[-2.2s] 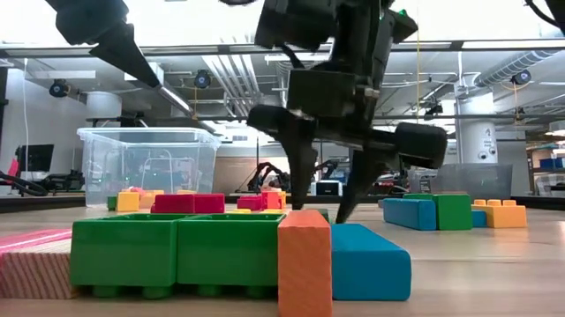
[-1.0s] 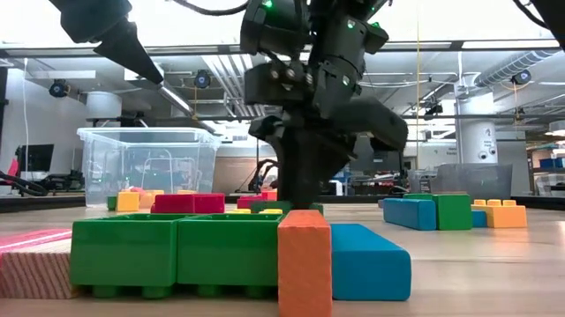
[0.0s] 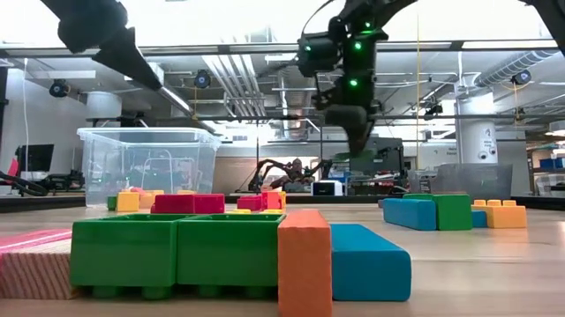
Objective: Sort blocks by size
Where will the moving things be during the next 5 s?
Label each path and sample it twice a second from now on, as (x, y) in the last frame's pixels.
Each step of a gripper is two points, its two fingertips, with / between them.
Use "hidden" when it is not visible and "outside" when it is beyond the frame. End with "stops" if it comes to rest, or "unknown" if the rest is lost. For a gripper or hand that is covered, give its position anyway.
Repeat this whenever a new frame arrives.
dark green wooden block: (353, 156) (410, 133) (434, 147) (440, 159) (439, 175) (438, 176) (436, 170) hidden hidden hidden hidden
left gripper: (162, 89)/(158, 90) (161, 93)/(156, 95) (165, 101)/(161, 102) (174, 107)/(169, 108) (189, 99)/(186, 100) (219, 110)/(216, 111) (234, 104)/(231, 104) (237, 101)/(233, 102) (228, 110)/(224, 111) (230, 114)/(226, 114) (228, 119)/(224, 119)
right gripper: (354, 158)/(359, 155) (406, 137)/(413, 134) (430, 152)/(438, 147) (435, 163)/(443, 159) (432, 176)/(441, 173) (432, 175)/(441, 172) (430, 171)/(439, 167) (422, 175)/(437, 167) (394, 166)/(406, 160) (370, 162)/(380, 159) (390, 185)/(397, 181)

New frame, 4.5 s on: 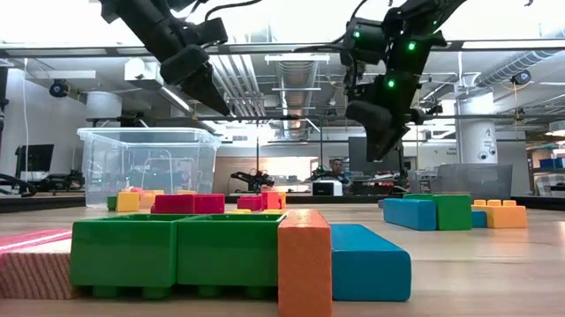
pink wooden block: (395, 205) (395, 205) (395, 205) (394, 206) (385, 207) (379, 208) (379, 208) (377, 209) (371, 183) hidden hidden
left gripper: (230, 114)/(226, 114) (228, 119)/(224, 119) (228, 120)/(224, 121) (229, 120)/(225, 121) (228, 122)/(224, 123) (227, 123)/(223, 124) (227, 123)/(223, 124) (227, 123)/(223, 124) (227, 123)/(223, 124) (226, 125)/(223, 126) (225, 128)/(221, 129)
right gripper: (370, 162)/(380, 159) (390, 185)/(397, 181) (395, 198)/(401, 194) (390, 205)/(396, 201) (375, 194)/(381, 191) (374, 190)/(382, 186) (373, 199)/(384, 196) (370, 212)/(380, 207) (362, 185)/(370, 181) (373, 159)/(382, 155) (398, 161)/(409, 155)

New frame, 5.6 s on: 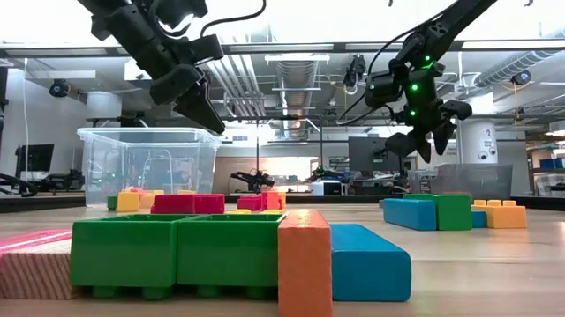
left gripper: (224, 131)/(220, 133) (224, 131)/(220, 133) (178, 144)/(175, 144) (94, 144)/(90, 144) (0, 157)/(0, 158) (0, 174)/(0, 176) (0, 191)/(0, 194) (0, 202)/(0, 206) (0, 206)/(0, 209) (0, 209)/(0, 212) (29, 195)/(27, 197)
right gripper: (428, 163)/(441, 155) (406, 158)/(416, 153) (360, 156)/(366, 152) (355, 156)/(360, 153) (336, 151)/(341, 149) stops

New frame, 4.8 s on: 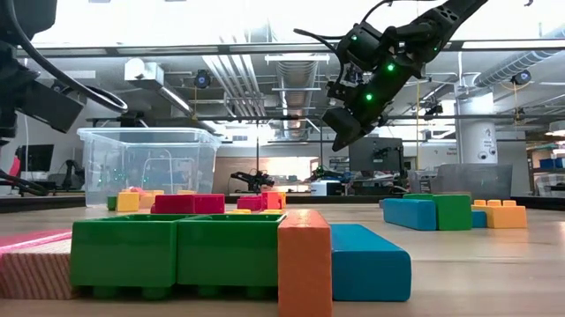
red toy brick: hidden hidden (127, 145) (145, 159) (145, 180) (131, 198) stops
left gripper: (0, 211)/(0, 214) (73, 169)/(69, 172) (135, 134)/(126, 138) (153, 129)/(137, 130) (171, 120)/(153, 120) (178, 113)/(162, 114) (160, 139)/(147, 140) (143, 180)/(137, 179) (132, 186)/(131, 185) (125, 185)/(128, 183) (131, 184)/(134, 183)

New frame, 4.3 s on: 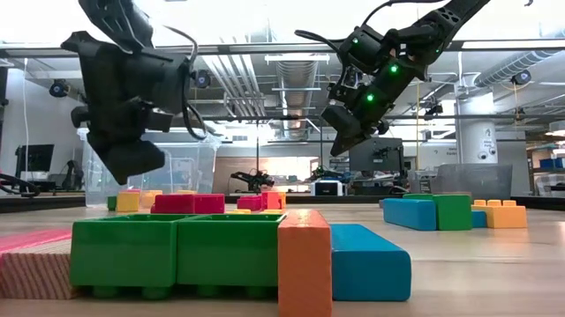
yellow toy brick: (128, 202) (132, 202) (137, 202) (139, 203) (140, 203) (139, 202) (137, 202) (192, 126) (172, 107) (145, 131) (129, 189)
left gripper: (122, 185)/(125, 183) (129, 185)/(132, 183) (135, 184)/(138, 182) (144, 182)/(146, 180) (149, 189)/(152, 187) (145, 205)/(148, 203) (139, 209)/(142, 206) (196, 132)/(192, 129) (181, 112)/(170, 109) (172, 104)/(157, 100) (169, 116)/(155, 112)
right gripper: (331, 156)/(335, 154) (331, 156)/(335, 154) (331, 156)/(335, 154) (331, 156)/(335, 154) (331, 156)/(336, 154) (332, 157)/(336, 155) (332, 157)/(336, 155) (334, 159)/(338, 157) (339, 169)/(343, 167) (341, 175)/(345, 172) (339, 174)/(343, 172)

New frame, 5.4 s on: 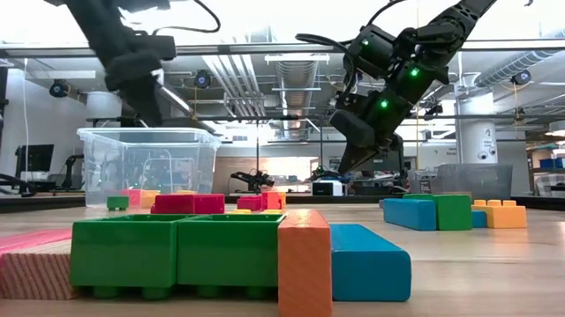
small green toy brick: (117, 203) (117, 203) (117, 203) (124, 204) (129, 204) (129, 204) (129, 204) (133, 204) (143, 151) (155, 85) (154, 79)
left gripper: (160, 128)/(151, 126) (124, 173)/(125, 170) (122, 188)/(124, 186) (128, 196)/(131, 193) (136, 193)/(139, 190) (124, 203)/(128, 201) (126, 212)/(130, 209) (131, 213)/(136, 210) (145, 159)/(145, 156) (161, 91)/(154, 90) (162, 87)/(153, 85)

